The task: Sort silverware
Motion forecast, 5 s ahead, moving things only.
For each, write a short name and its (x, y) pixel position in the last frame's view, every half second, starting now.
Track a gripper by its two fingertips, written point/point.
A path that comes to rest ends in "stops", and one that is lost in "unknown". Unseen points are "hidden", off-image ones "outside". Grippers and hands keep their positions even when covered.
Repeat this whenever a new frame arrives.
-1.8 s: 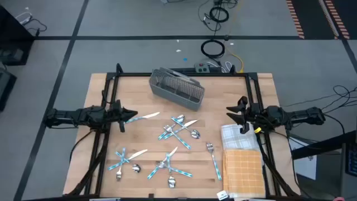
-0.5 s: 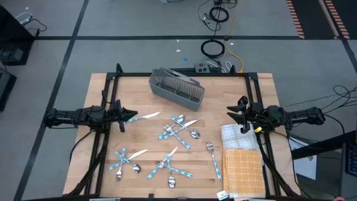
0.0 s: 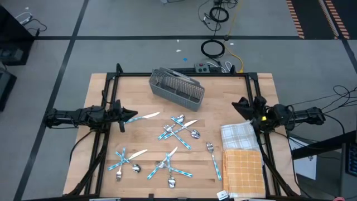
blue-handled fork: (214, 160) (214, 160) (214, 160) (214, 160) (214, 160) (214, 160) (214, 160) (214, 160) (215, 158) (201, 135) (190, 106)
robot's left gripper: (137, 112)/(137, 113) (136, 107)/(136, 107) (130, 98)/(130, 99) (122, 94)/(122, 94) (106, 86)/(106, 87) (116, 87)/(116, 87) (112, 86)/(112, 86) (114, 87)/(114, 88) stops
robot's right gripper: (234, 107)/(232, 104) (234, 97)/(233, 96) (234, 97)/(233, 95) (237, 97)/(236, 95) (238, 91)/(240, 83) (224, 147)/(229, 140) (206, 161)/(215, 156) (207, 154)/(215, 150) (212, 150)/(212, 150) (198, 127)/(198, 127) (201, 78)/(201, 78)

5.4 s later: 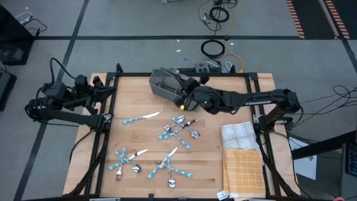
gray cutlery basket: (177, 89) (177, 89) (177, 89) (178, 87) (179, 85) (181, 79) (182, 76) stops
blue-handled fork: (181, 83) (199, 87) (189, 99) (184, 94) (180, 88) (181, 81) (184, 71) (191, 64) (194, 67) (193, 73) (189, 76)
robot's left gripper: (117, 88)/(117, 88) (118, 87)/(118, 88) (117, 84)/(117, 84) (119, 85)/(120, 86) (119, 85)/(119, 85) (120, 86)/(120, 86) (120, 86)/(120, 87) (121, 84)/(122, 85) (129, 87)/(129, 88) (133, 90)/(133, 90) (134, 111)/(135, 113)
robot's right gripper: (178, 80)/(178, 80) (205, 79)/(205, 79) (186, 94)/(186, 94) (172, 98)/(172, 98) (179, 86)/(179, 86) (184, 76)/(184, 76) (180, 67)/(180, 67) (190, 58)/(190, 58) (193, 67)/(194, 66) (192, 66)/(197, 62) (199, 74)/(205, 68)

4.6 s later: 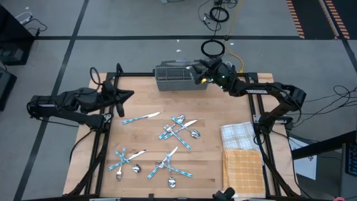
blue-handled knife: (141, 117) (141, 117) (141, 117) (142, 117) (142, 117) (144, 116) (151, 112) (153, 112) (153, 111) (155, 112) (157, 113)
robot's left gripper: (134, 92)/(135, 93) (133, 112)/(135, 115) (139, 119)/(141, 123) (138, 118)/(140, 121) (140, 118)/(141, 120) (145, 113)/(145, 113) (151, 109)/(151, 109) (150, 111)/(151, 116) (151, 112)/(151, 116) (153, 112)/(153, 113) (156, 107)/(156, 108)
robot's right gripper: (193, 64)/(199, 60) (201, 77)/(207, 70) (207, 78)/(213, 71) (208, 80)/(214, 73) (209, 81)/(214, 74) (209, 81)/(214, 74) (209, 81)/(214, 74) (210, 85)/(216, 77) stops

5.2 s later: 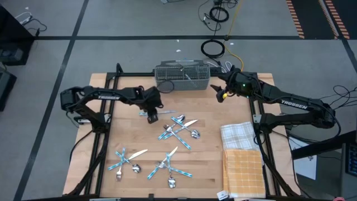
blue-handled knife: (158, 113) (158, 113) (158, 111) (160, 105) (162, 98) (162, 89) (159, 69) (159, 63) (161, 66) (164, 69) (165, 70)
robot's left gripper: (156, 111)/(157, 114) (153, 108)/(155, 114) (153, 113)/(154, 118) (155, 114)/(155, 114) (158, 111)/(158, 111) (166, 82)/(166, 82) (158, 59)/(159, 60) (162, 67)/(162, 68) (162, 70)/(165, 72) (162, 70)/(166, 73) (152, 67)/(154, 71)
robot's right gripper: (210, 85)/(217, 77) (211, 86)/(217, 78) (211, 86)/(217, 78) (211, 86)/(217, 78) (211, 86)/(217, 78) (211, 86)/(217, 78) (211, 86)/(217, 78) (211, 86)/(217, 79) (211, 86)/(217, 79) (211, 86)/(217, 79) (201, 100)/(206, 93)

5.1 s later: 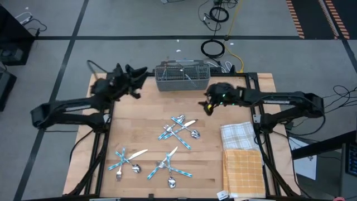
blue-handled knife: (181, 129) (181, 129) (181, 129) (181, 129) (183, 128) (186, 128) (188, 127) (193, 123) (193, 117) (189, 74) (177, 63)
blue-handled fork: (177, 136) (177, 136) (177, 136) (177, 136) (178, 135) (179, 134) (178, 133) (177, 132) (175, 129) stops
blue-handled spoon: (172, 127) (172, 127) (172, 127) (172, 127) (172, 125) (173, 122) (174, 120) stops
robot's left gripper: (147, 68)/(148, 73) (131, 75)/(131, 80) (127, 79)/(126, 84) (129, 81)/(128, 86) (130, 81)/(130, 86) (131, 82)/(131, 87) (129, 81)/(129, 86) (129, 81)/(129, 85) (129, 81)/(129, 85) (128, 80)/(128, 85) (119, 76)/(118, 82)
robot's right gripper: (197, 104)/(202, 96) (184, 122)/(184, 111) (183, 134)/(181, 124) (180, 136)/(177, 127) (184, 132)/(183, 127) (186, 128)/(186, 128) (186, 124)/(186, 124) (189, 121)/(189, 121) (204, 110)/(204, 110) (189, 70)/(189, 70) (175, 64)/(175, 64)

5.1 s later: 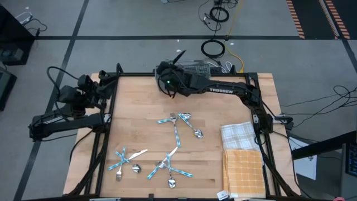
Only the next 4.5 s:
blue-handled knife: (174, 62) (171, 59) (169, 58) (167, 57) (165, 56) (163, 62) (161, 65) (159, 69) stops
robot's left gripper: (118, 76)/(117, 81) (118, 76)/(117, 81) (117, 76)/(117, 81) (118, 76)/(118, 82) (118, 76)/(118, 82) (120, 77)/(119, 82) (119, 77)/(119, 82) (120, 77)/(120, 83) (130, 85)/(130, 89) (135, 93)/(134, 96)
robot's right gripper: (172, 63)/(172, 63) (169, 61)/(169, 61) (169, 61)/(169, 61) (167, 61)/(167, 61) (165, 59)/(165, 59) (164, 62)/(163, 62) (166, 62)/(161, 61) (176, 60)/(175, 54) (191, 126)/(193, 120) (197, 159)/(200, 153)

